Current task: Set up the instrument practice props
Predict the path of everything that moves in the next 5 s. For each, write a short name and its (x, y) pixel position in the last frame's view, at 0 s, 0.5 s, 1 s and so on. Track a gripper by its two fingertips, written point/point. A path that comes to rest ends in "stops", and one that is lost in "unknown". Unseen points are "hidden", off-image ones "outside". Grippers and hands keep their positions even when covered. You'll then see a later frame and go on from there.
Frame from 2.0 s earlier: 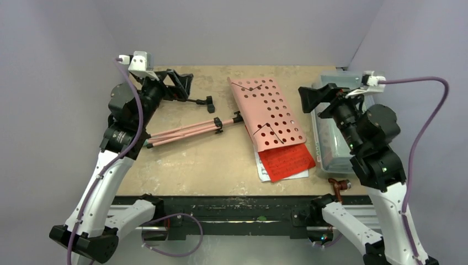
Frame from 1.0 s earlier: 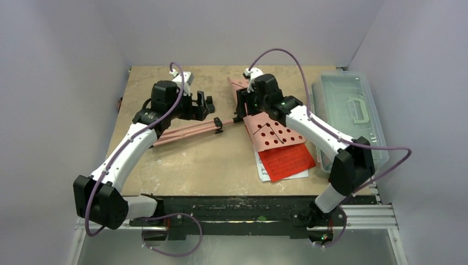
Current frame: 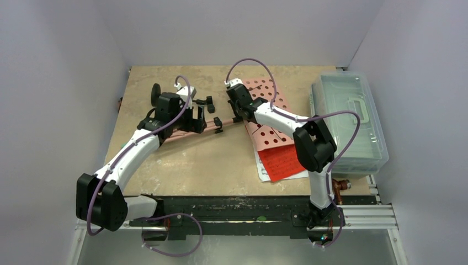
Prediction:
pink music stand: (249, 118) (249, 111) (249, 90) (247, 64) (240, 54) (229, 44) (235, 45) (239, 86) (242, 110) (244, 126) (246, 122)
robot's left gripper: (187, 121)/(206, 125) (186, 120)/(205, 124) (177, 114)/(196, 116) (188, 103)/(204, 102) (148, 34)/(174, 29) (151, 29)/(169, 20) (172, 26)/(178, 23) (157, 17)/(171, 13) (177, 73)/(187, 64) (188, 92)/(201, 87) (191, 94)/(204, 89)
robot's right gripper: (242, 112)/(244, 112) (240, 106)/(242, 105) (238, 90)/(239, 88) (234, 69)/(235, 67) (228, 69)/(228, 67) (219, 64)/(220, 62) (220, 64)/(221, 62) (238, 32)/(238, 32) (225, 58)/(234, 49) (232, 91)/(245, 80) (234, 103)/(240, 98)

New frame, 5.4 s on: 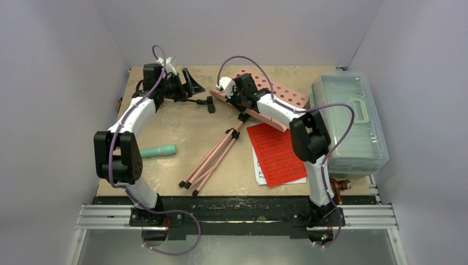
pink music stand: (247, 119) (242, 100) (245, 96) (246, 93) (236, 93) (225, 89) (218, 79) (226, 59) (232, 53) (236, 56) (240, 48)
robot's left gripper: (191, 95)/(204, 90) (179, 84)/(188, 76) (207, 78)/(210, 72) (215, 72)/(215, 71) (208, 71)/(209, 71) (203, 65)/(204, 65) (189, 56)/(190, 56) (183, 30)/(183, 30) (186, 30)/(186, 30) (184, 32)/(183, 32) (178, 25)/(178, 25)
robot's right gripper: (237, 105)/(237, 105) (232, 101)/(232, 101) (229, 98)/(229, 98) (235, 99)/(235, 98) (240, 99)/(259, 81) (261, 95)/(282, 88) (272, 83)/(289, 84) (276, 77)/(287, 81) (280, 69)/(284, 67) (281, 72)/(281, 72) (290, 57)/(290, 57)

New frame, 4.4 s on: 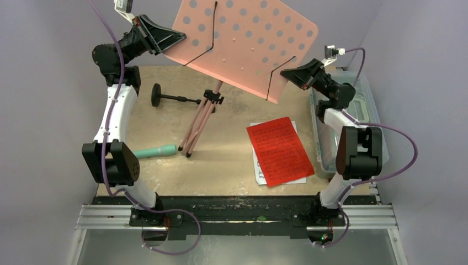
pink music stand: (235, 57) (241, 48) (235, 46) (234, 42) (236, 38) (236, 37) (238, 37) (241, 38) (237, 42) (230, 46) (223, 49)
robot's left gripper: (185, 33)/(184, 33) (179, 26)/(179, 26) (177, 39)/(177, 40) (169, 53)/(172, 48) (132, 47)/(149, 39) (209, 106)/(220, 111) (221, 95)/(228, 97) (225, 92)/(228, 93) (217, 99)/(224, 101) (217, 102)/(220, 103) (218, 102)/(220, 103)
robot's right gripper: (281, 71)/(281, 71) (289, 59)/(289, 59) (291, 55)/(291, 54) (278, 54)/(278, 53) (279, 50)/(279, 50) (277, 51)/(277, 50) (276, 51)/(276, 51) (272, 52)/(273, 52) (258, 60)/(259, 59) (254, 64)/(256, 62) (274, 71)/(295, 61)

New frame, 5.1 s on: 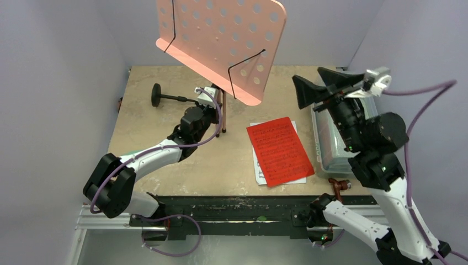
pink music stand: (222, 51) (222, 51) (224, 52) (224, 53) (216, 43) (210, 34) (216, 37) (222, 44) (231, 48) (240, 50) (246, 52)
robot's left gripper: (218, 103)/(220, 103) (218, 103)/(220, 103) (219, 103)/(221, 104) (219, 103)/(222, 104) (218, 102)/(221, 103) (219, 98)/(221, 99) (220, 96)/(222, 97) (220, 108)/(223, 109) (223, 109)/(231, 112) (227, 101)/(236, 104) (229, 92)/(240, 96)
robot's right gripper: (293, 74)/(317, 66) (263, 80)/(283, 75) (225, 80)/(234, 65) (210, 66)/(217, 56) (208, 56)/(211, 53) (203, 46)/(207, 43) (209, 48)/(213, 44) (210, 56)/(214, 52) (222, 55)/(225, 49) (229, 51)/(232, 44) (225, 52)/(229, 45)

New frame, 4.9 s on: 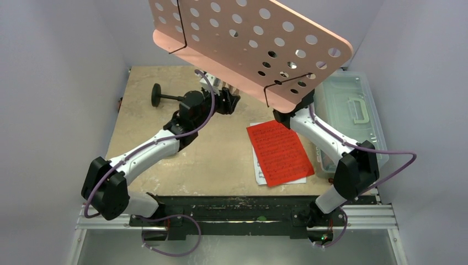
pink music stand: (246, 52) (242, 49) (238, 50) (235, 51) (230, 50) (216, 48) (212, 47) (211, 47) (209, 47) (206, 48) (203, 50)
robot's left gripper: (229, 92)/(239, 96) (230, 81)/(237, 84) (225, 85)/(238, 90) (224, 93)/(234, 96) (218, 102)/(231, 106) (203, 106)/(218, 108) (199, 96)/(214, 97) (199, 95)/(210, 97) (194, 96)/(212, 100) (209, 88)/(219, 92) (212, 81)/(215, 82)
robot's right gripper: (225, 52)/(229, 45) (222, 52)/(225, 46) (219, 53)/(223, 48) (217, 55)/(221, 50) (214, 59)/(217, 54) (202, 61)/(204, 56) (202, 60)/(204, 55) (200, 61)/(202, 56) (200, 61)/(201, 56) (199, 61)/(201, 56) (194, 65)/(195, 60)

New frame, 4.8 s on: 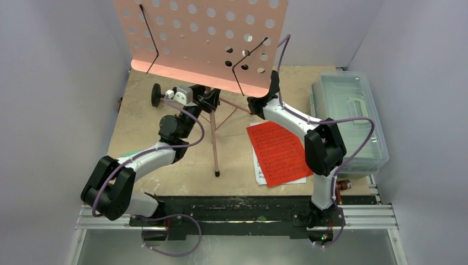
robot's right gripper: (195, 64)/(197, 59) (205, 62)/(211, 54) (233, 76)/(242, 73) (217, 99)/(222, 99) (217, 101)/(218, 101) (224, 107)/(222, 111) (226, 115)/(227, 119) (220, 137)/(231, 118) (216, 109)/(222, 99) (213, 105)/(217, 97) (215, 104)/(218, 97)

